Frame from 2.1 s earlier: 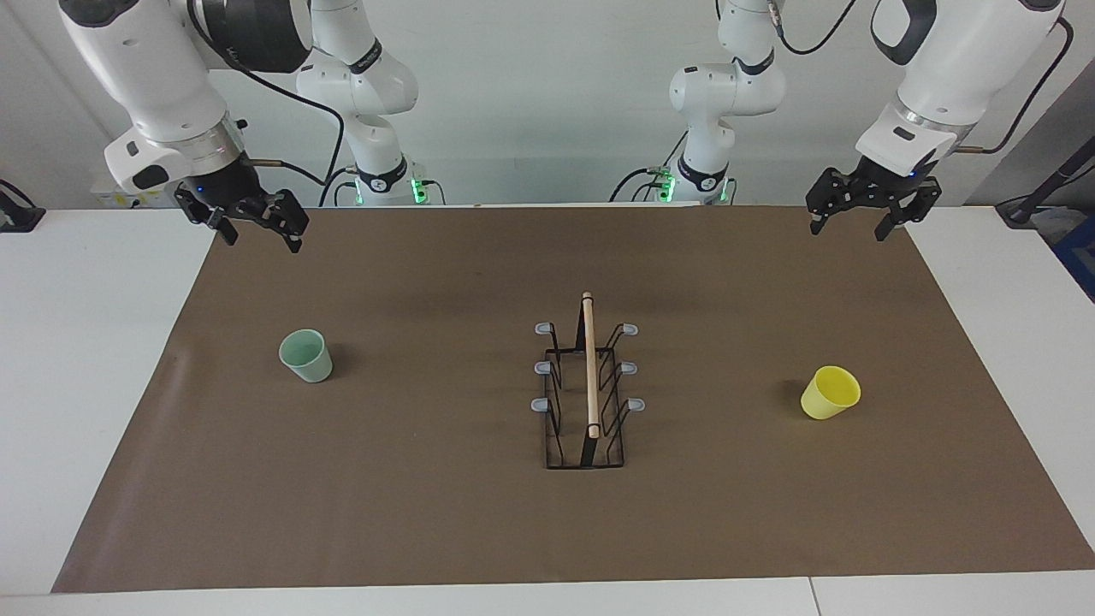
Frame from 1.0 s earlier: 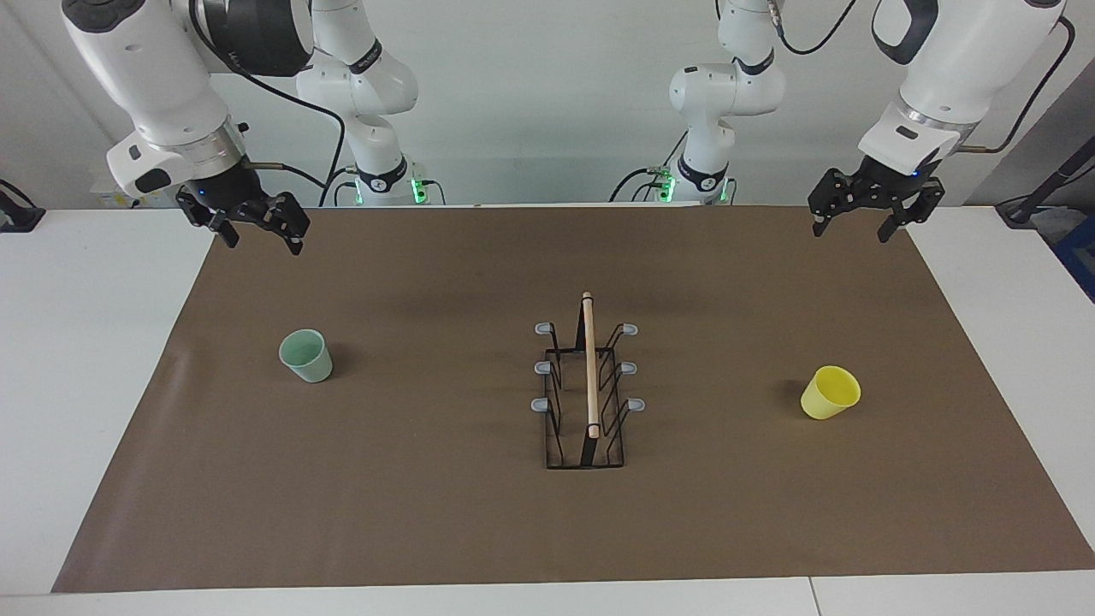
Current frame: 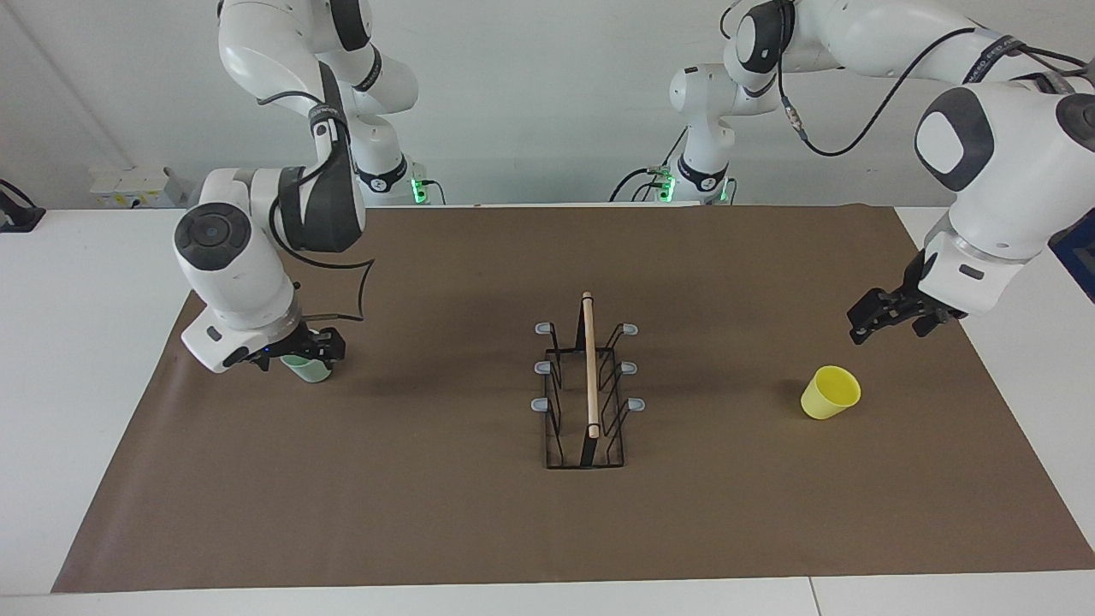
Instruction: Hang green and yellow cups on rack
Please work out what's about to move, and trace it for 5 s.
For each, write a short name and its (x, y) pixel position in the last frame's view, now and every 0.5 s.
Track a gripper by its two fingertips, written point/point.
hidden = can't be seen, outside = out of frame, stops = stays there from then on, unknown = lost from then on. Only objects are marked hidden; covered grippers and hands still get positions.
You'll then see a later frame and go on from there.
green cup: (306, 356) (306, 356) (306, 356) (306, 356) (304, 354) (295, 356) (300, 352) (322, 335) (363, 315) (389, 297) (417, 286)
yellow cup: (830, 392) (830, 392) (830, 392) (830, 392) (830, 392) (830, 392) (830, 392) (830, 392) (822, 393) (805, 394) (817, 391)
robot's left gripper: (860, 338)/(918, 330) (884, 386)/(910, 356) (898, 425)/(896, 380) (924, 436)/(902, 389) (902, 421)/(872, 378) (894, 410)/(859, 369) (877, 408)/(839, 371) (846, 408)/(807, 374) (832, 420)/(790, 388) (821, 425)/(783, 397) (826, 425)/(795, 404)
robot's right gripper: (268, 365)/(327, 364) (296, 380)/(341, 354) (319, 381)/(343, 345) (319, 376)/(331, 339) (306, 383)/(314, 346) (296, 383)/(303, 354) (295, 380)/(311, 355) (311, 357)/(339, 335) (344, 333)/(379, 313) (372, 318)/(411, 297) (406, 311)/(445, 287)

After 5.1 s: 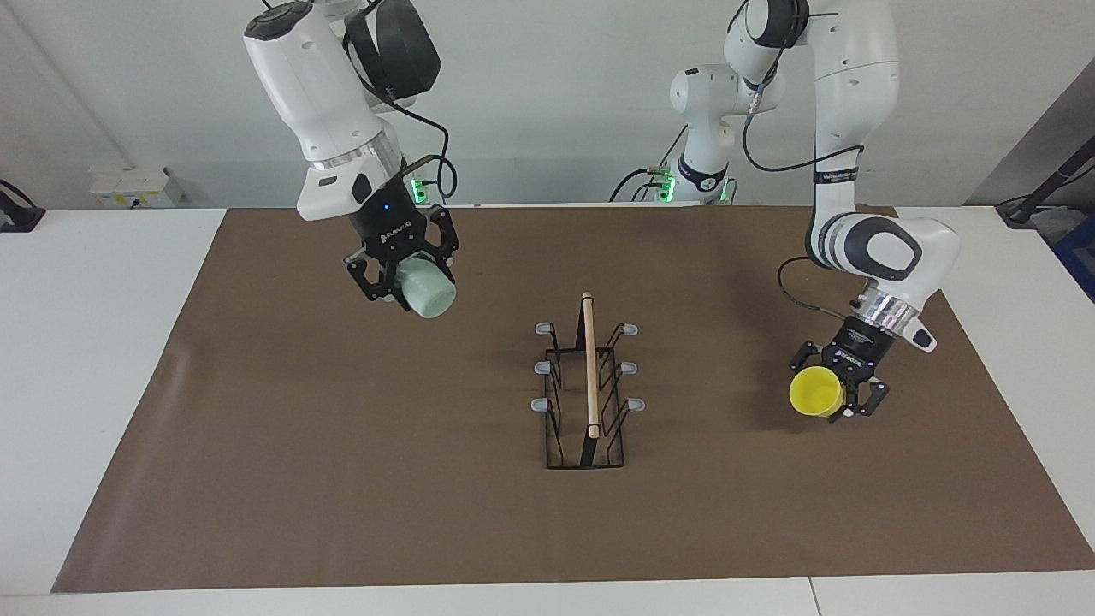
green cup: (421, 284) (445, 281) (472, 270) (485, 269) (508, 277) (526, 288) (538, 296) (546, 311) (545, 324) (545, 333) (546, 344)
yellow cup: (819, 390) (853, 373) (865, 354) (840, 324) (792, 306) (746, 307) (712, 312) (679, 316) (658, 318) (649, 319) (639, 322)
robot's left gripper: (835, 424)/(803, 403) (873, 411)/(842, 391) (891, 390)/(866, 371) (852, 356)/(844, 340) (791, 340)/(802, 327) (735, 337)/(760, 328) (699, 340)/(730, 332) (671, 344)/(700, 333) (659, 346)/(684, 335) (648, 345)/(672, 334) (637, 348)/(662, 337)
robot's right gripper: (409, 309)/(448, 284) (431, 308)/(471, 283) (473, 296)/(508, 267) (480, 297)/(512, 267) (506, 309)/(536, 278) (526, 315)/(553, 282) (540, 318)/(565, 285) (550, 332)/(572, 300) (546, 344)/(568, 313) (539, 354)/(567, 317) (526, 353)/(558, 312)

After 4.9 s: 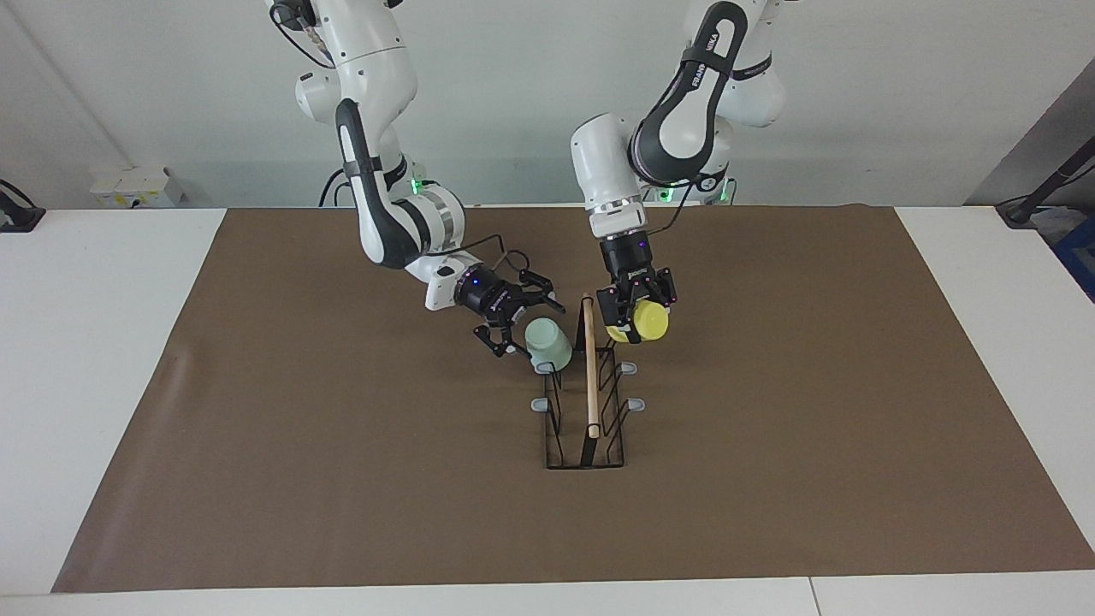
yellow cup: (640, 322) (637, 324) (620, 340) stops
robot's left gripper: (639, 347)/(663, 335) (637, 348)/(661, 337) (625, 344)/(663, 328) (643, 344)/(682, 328) (698, 356)/(743, 337) (769, 350)/(825, 340) (830, 286)/(889, 291) (835, 237)/(891, 242) (848, 211)/(907, 217) (841, 217)/(900, 223) (838, 218)/(896, 222)
robot's right gripper: (532, 355)/(564, 313) (486, 346)/(526, 306) (391, 367)/(430, 329) (329, 369)/(361, 330) (282, 360)/(318, 320) (298, 351)/(343, 317) (310, 312)/(369, 295) (287, 242)/(352, 241) (270, 226)/(331, 229) (266, 233)/(328, 233) (267, 239)/(329, 239)

